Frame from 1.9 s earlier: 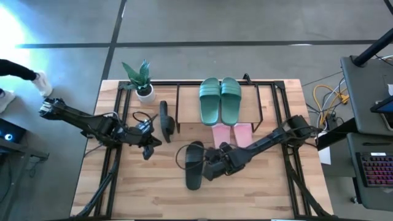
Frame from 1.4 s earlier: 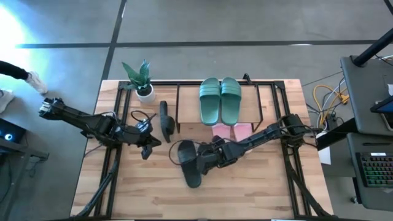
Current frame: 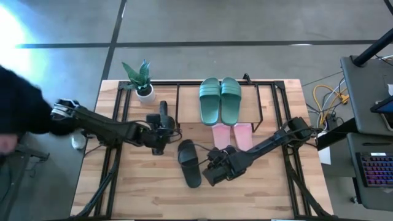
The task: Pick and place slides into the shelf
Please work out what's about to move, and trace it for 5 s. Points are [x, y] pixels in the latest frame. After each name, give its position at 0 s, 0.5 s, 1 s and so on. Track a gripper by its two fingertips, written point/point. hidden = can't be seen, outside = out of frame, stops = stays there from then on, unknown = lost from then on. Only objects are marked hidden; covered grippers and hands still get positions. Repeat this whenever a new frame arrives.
black slide sandal: [166, 122] [163, 122] [159, 122] [155, 122] [155, 122] [155, 122] [155, 122] [155, 118] [155, 117] [151, 135] [165, 158]
robot's left gripper: [167, 128]/[168, 136] [169, 123]/[171, 129] [169, 124]/[169, 124] [161, 138]/[161, 138] [157, 130]/[157, 131] [156, 128]/[158, 133] [151, 128]/[154, 134] [156, 122]/[159, 127] [156, 121]/[156, 122] [156, 139]/[156, 139] [147, 148]/[147, 148]
robot's right gripper: [210, 162]/[215, 158] [210, 162]/[215, 158] [210, 162]/[215, 158] [211, 162]/[215, 158] [211, 162]/[214, 158] [212, 162]/[215, 158] [212, 161]/[216, 158] [213, 163]/[217, 160] [213, 164]/[217, 161] [214, 166]/[217, 163] [206, 173]/[208, 172]

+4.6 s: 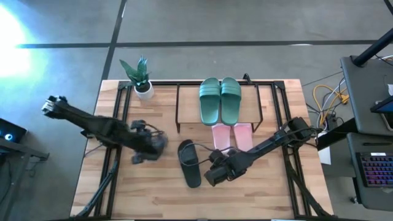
black slide sandal: [150, 140] [169, 163] [195, 178] [220, 178] [228, 174] [227, 173] [227, 173] [225, 173] [222, 172] [226, 166] [231, 175]
robot's left gripper: [152, 146]/[152, 146] [151, 150]/[151, 150] [191, 168]/[191, 168] [221, 174]/[221, 174] [218, 162]/[216, 169] [195, 152]/[196, 162] [173, 160]/[176, 168] [163, 157]/[165, 165] [152, 152]/[154, 160] [154, 153]/[155, 161] [156, 155]/[157, 163]
robot's right gripper: [214, 167]/[217, 164] [209, 168]/[209, 167] [237, 152]/[237, 152] [242, 159]/[243, 158] [246, 169]/[247, 168] [235, 180]/[235, 180] [227, 175]/[229, 174] [217, 176]/[220, 175] [212, 172]/[212, 172] [216, 164]/[216, 164] [219, 178]/[220, 178]

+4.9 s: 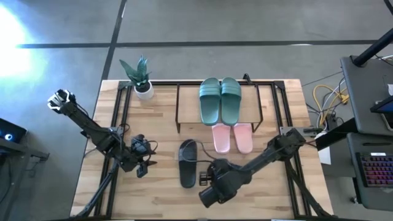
black slide sandal: [188, 163] [188, 163] [188, 163] [188, 163] [188, 163] [188, 163] [188, 163] [184, 162] [177, 158] [177, 158] [171, 163]
black slide sandal: [230, 173] [233, 181] [230, 180] [230, 180] [222, 179] [222, 174] [222, 174] [212, 180] [199, 185] stops
robot's left gripper: [156, 155]/[157, 163] [157, 156]/[158, 164] [158, 156]/[159, 164] [158, 157]/[160, 165] [158, 158]/[159, 166] [158, 158]/[159, 166] [157, 160]/[158, 168] [157, 160]/[158, 168] [156, 159]/[157, 167] [167, 173]/[167, 181] [171, 185]/[169, 193]
robot's right gripper: [218, 174]/[219, 174] [223, 183]/[225, 183] [227, 185]/[235, 182] [245, 182]/[245, 182] [226, 189]/[226, 189] [233, 178]/[233, 178] [243, 175]/[243, 175] [233, 182]/[233, 182] [221, 186]/[221, 186] [213, 191]/[213, 191] [202, 186]/[202, 186]

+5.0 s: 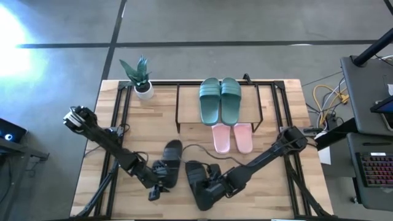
black slide sandal: [171, 163] [171, 163] [170, 163] [173, 163] [178, 165] [183, 166] [188, 161] [189, 160] [189, 160] [189, 160] [190, 151]
black slide sandal: [199, 185] [197, 181] [195, 176] [196, 170] [199, 163] [202, 156] [207, 155] stops
robot's left gripper: [171, 185]/[169, 193] [159, 185]/[157, 193] [156, 157]/[158, 165] [165, 156]/[167, 164] [167, 159]/[168, 168] [173, 161]/[174, 169] [178, 151]/[180, 159] [174, 163]/[175, 171] [181, 182]/[180, 191] [188, 197]/[188, 197] [194, 179]/[194, 179]
robot's right gripper: [202, 186]/[202, 186] [196, 171]/[196, 171] [199, 186]/[199, 186] [198, 188]/[198, 188] [200, 176]/[200, 176] [197, 171]/[197, 171] [198, 177]/[198, 177] [213, 187]/[213, 187] [211, 184]/[211, 184] stops

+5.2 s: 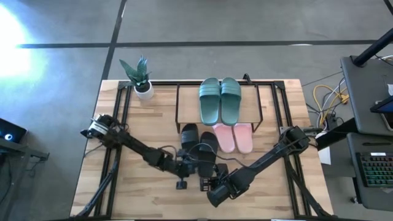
black slide sandal: [190, 145] [190, 145] [189, 145] [189, 145] [189, 145] [189, 145] [189, 139] [188, 132] stops
black slide sandal: [208, 155] [208, 154] [207, 148] [207, 145] [207, 142] [207, 142] [207, 142] [208, 141] [208, 141] [207, 134] [207, 130]
robot's left gripper: [196, 174]/[196, 174] [188, 176]/[188, 176] [185, 174]/[185, 174] [186, 173]/[186, 173] [186, 173]/[186, 173] [192, 173]/[192, 173] [194, 164]/[194, 164] [185, 157]/[185, 157] [167, 148]/[167, 148] [165, 147]/[165, 147] [177, 159]/[177, 159]
robot's right gripper: [211, 184]/[211, 184] [205, 186]/[205, 186] [209, 173]/[209, 173] [212, 166]/[212, 166] [224, 171]/[224, 171] [224, 169]/[224, 169] [218, 163]/[218, 163] [219, 164]/[219, 164] [214, 171]/[214, 171] [209, 156]/[209, 156] [206, 160]/[206, 160]

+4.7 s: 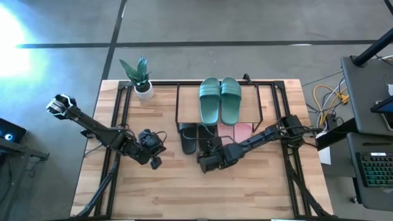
black slide sandal: [188, 132] [188, 132] [188, 130] [188, 126] [188, 121] stops
black slide sandal: [207, 130] [207, 130] [207, 130] [207, 130] [207, 130] [207, 126] [208, 124] [208, 124] [208, 120] stops
robot's left gripper: [166, 149]/[166, 149] [185, 165]/[185, 165] [191, 156]/[191, 156] [191, 141]/[191, 141] [176, 152]/[176, 152] [167, 150]/[167, 150] stops
robot's right gripper: [208, 153]/[208, 153] [205, 163]/[205, 163] [206, 165]/[206, 165] [207, 166]/[207, 166] [212, 166]/[212, 166] [208, 153]/[208, 153] [206, 153]/[206, 153] [204, 153]/[204, 153] [204, 144]/[204, 144] [201, 141]/[201, 141] [193, 149]/[193, 149]

